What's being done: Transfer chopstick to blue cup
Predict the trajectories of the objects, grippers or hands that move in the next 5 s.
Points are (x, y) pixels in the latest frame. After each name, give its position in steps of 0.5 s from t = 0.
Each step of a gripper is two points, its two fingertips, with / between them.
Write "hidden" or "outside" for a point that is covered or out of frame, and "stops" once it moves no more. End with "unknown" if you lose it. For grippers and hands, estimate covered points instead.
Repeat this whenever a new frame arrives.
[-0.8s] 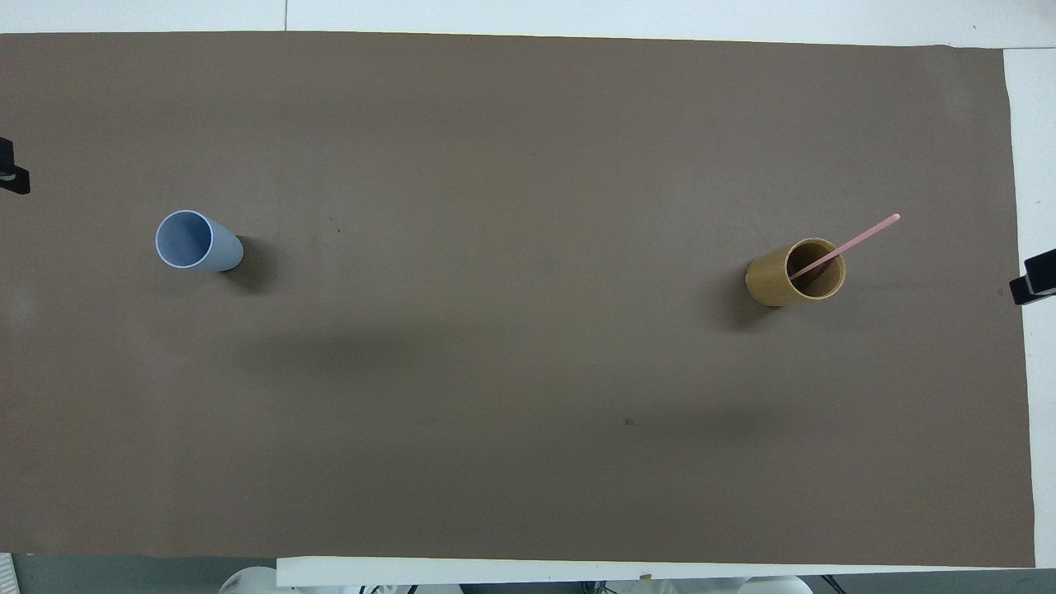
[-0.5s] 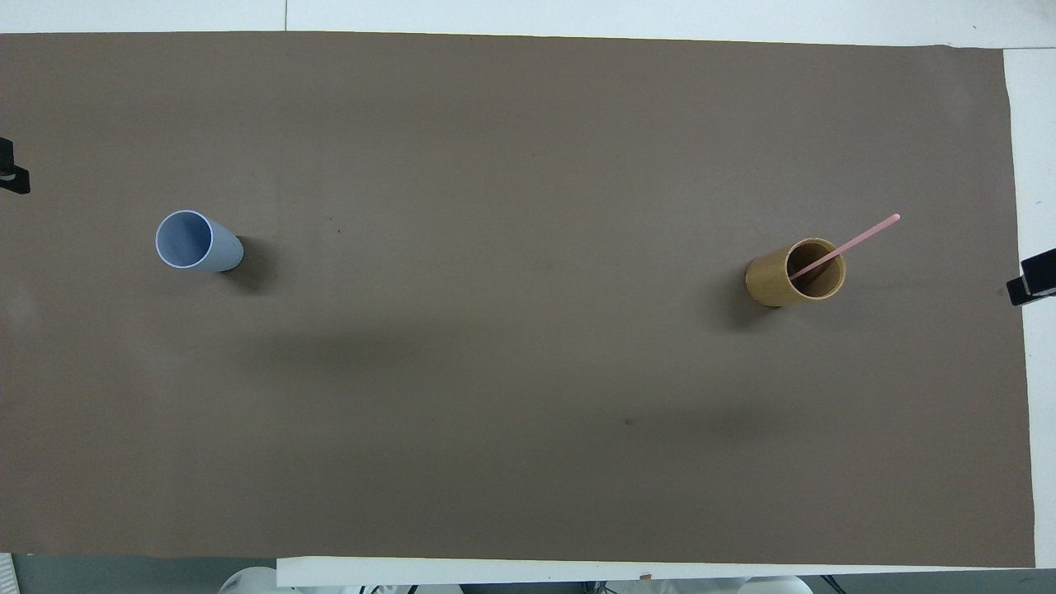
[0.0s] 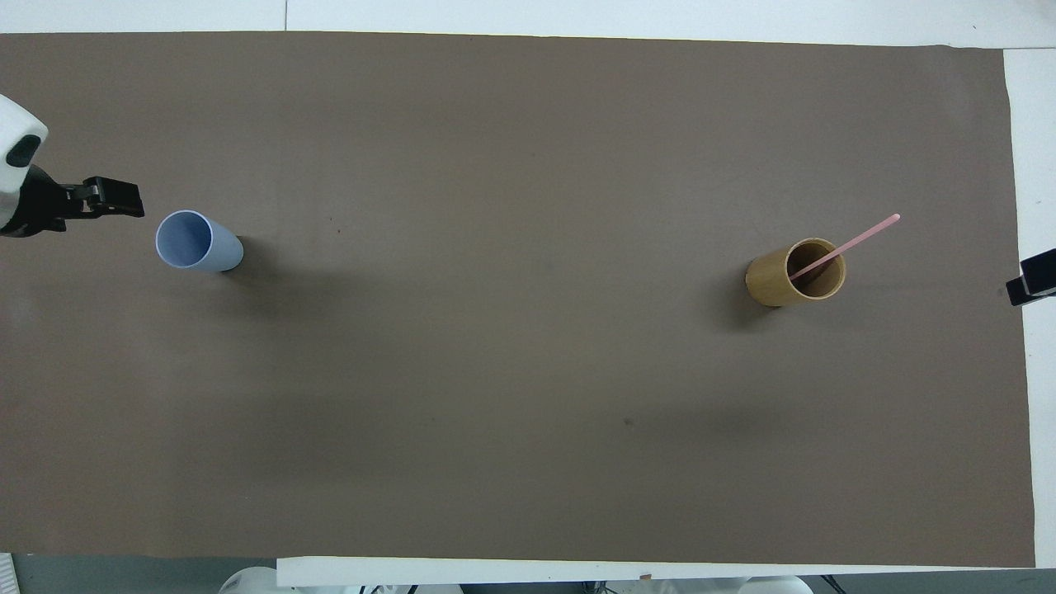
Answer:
blue cup: (198, 243) (199, 244) (262, 245) (387, 257) (447, 266) stops
robot's left gripper: (129, 206)/(54, 220) (176, 245)/(130, 258) (190, 248)/(187, 249) (400, 274)/(397, 275) (432, 269)/(416, 274) (392, 218)/(325, 246) (86, 189)/outside (45, 199)/outside stops
robot's right gripper: outside/(1016, 294) outside/(1016, 294) outside/(1016, 294) outside/(1016, 294) outside/(1016, 294) outside/(1016, 295) outside/(1012, 305) (967, 224)/(889, 225) (903, 236)/(836, 233) (890, 234)/(835, 233) (872, 236)/(842, 236)

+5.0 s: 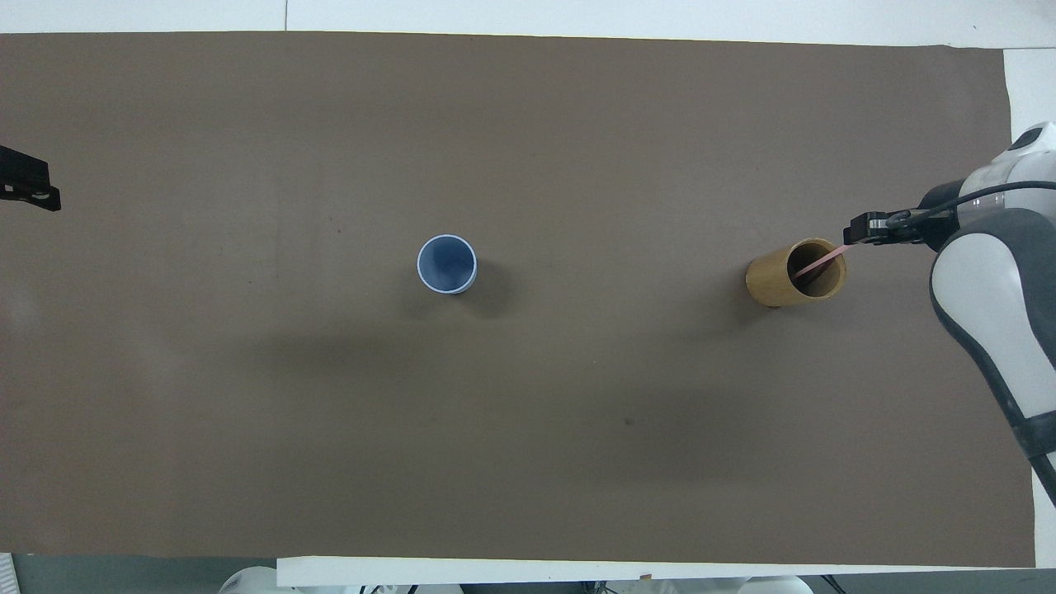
pink chopstick: (842, 249) (846, 254) (850, 217) (773, 196) hidden hidden (464, 239) stops
tan wooden cup: (795, 272) (817, 287) (826, 286) stops
robot's right gripper: (871, 236)/(843, 236) (859, 235)/(853, 235) (900, 202)/(894, 203) (806, 157)/(798, 158) (489, 200)/(482, 201) (451, 209)/(444, 210) (489, 191)/(437, 201) (570, 150)/(485, 159) (994, 170)/(894, 164) outside/(977, 245) outside/(975, 259)

